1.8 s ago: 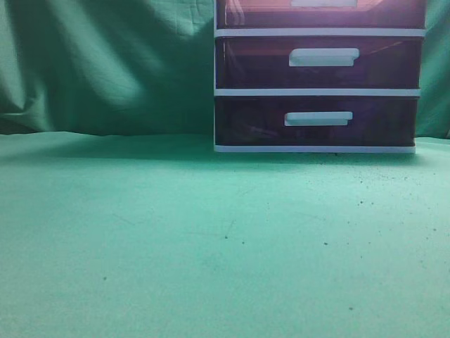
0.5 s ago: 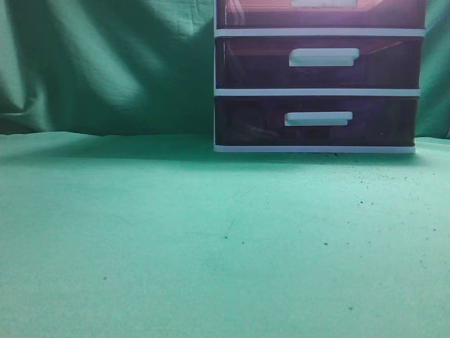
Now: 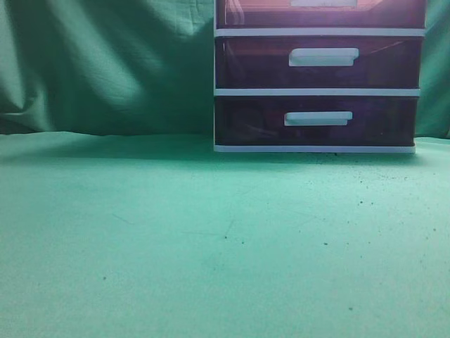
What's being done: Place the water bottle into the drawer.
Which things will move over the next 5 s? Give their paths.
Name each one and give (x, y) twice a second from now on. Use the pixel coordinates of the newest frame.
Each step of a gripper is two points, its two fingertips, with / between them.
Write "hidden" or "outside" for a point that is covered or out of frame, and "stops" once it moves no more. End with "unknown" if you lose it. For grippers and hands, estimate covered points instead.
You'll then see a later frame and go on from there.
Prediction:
clear plastic water bottle: hidden hidden hidden hidden hidden hidden hidden (46, 10) (42, 11) (35, 14) (53, 8)
black robot gripper: outside outside outside outside outside outside outside outside outside (352, 25)/(335, 0) (388, 17)/(373, 0)

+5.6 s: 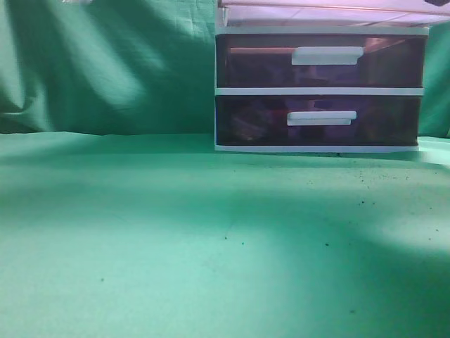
clear plastic water bottle: (77, 1) hidden hidden (255, 8) (264, 7) (299, 6) (314, 7) (306, 9) stops
translucent purple drawer with white handle: (335, 7) (335, 7) (335, 7) (335, 7) (335, 7) (335, 7) (332, 8) (327, 10) (323, 11) stops
black robot gripper: (437, 5)/(426, 0) (441, 9)/(430, 2) (442, 10)/(430, 3) (443, 11)/(431, 4) (441, 12)/(429, 4) (439, 11)/(427, 3) (418, 11)/(406, 3) (382, 18)/(377, 2) (362, 25)/(364, 1) (365, 26)/(366, 1) (367, 27)/(368, 1)

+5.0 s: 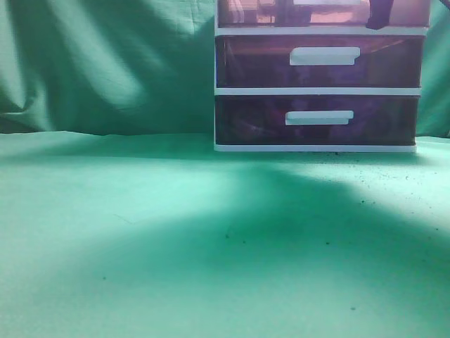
black robot gripper: (367, 27)/(368, 1) (323, 13)/(336, 1) outside outside outside outside outside outside outside outside outside

